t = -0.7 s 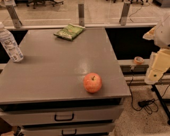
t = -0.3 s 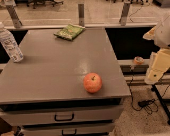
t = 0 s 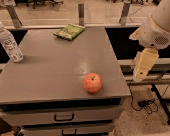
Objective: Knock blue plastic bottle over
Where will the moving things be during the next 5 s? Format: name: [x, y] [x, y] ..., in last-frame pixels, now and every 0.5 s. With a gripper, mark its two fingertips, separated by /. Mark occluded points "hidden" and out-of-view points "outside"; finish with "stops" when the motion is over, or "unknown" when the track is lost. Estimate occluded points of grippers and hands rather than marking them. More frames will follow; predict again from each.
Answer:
clear plastic water bottle: [10, 44] [10, 44] [10, 44] [10, 44] [10, 44] [10, 44] [10, 44] [10, 44] [12, 42] [19, 38] [31, 31]
robot gripper with yellow fingers: [137, 80]/[130, 38] [101, 70]/[93, 32] [84, 66]/[78, 29] [69, 61]/[67, 26] [40, 52]/[43, 22] [14, 48]/[25, 22] [0, 47]/[13, 25] [0, 48]/[6, 35] [2, 47]/[6, 38] [8, 42]/[12, 35] [22, 36]/[26, 29]

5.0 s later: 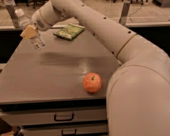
clear plastic water bottle: [31, 31] [41, 35] [43, 40] [42, 45] [41, 46] [40, 48] [37, 54] [37, 58] stops
robot gripper with yellow fingers: [22, 36]/[26, 29] [35, 42]/[38, 34] [40, 48]/[42, 38] [40, 54]/[41, 42] [39, 56]/[41, 44] [39, 58]/[40, 45] [38, 63]/[39, 42] [39, 66]/[40, 41] [40, 72]/[41, 43] [44, 77]/[44, 43] [49, 74]/[46, 40]

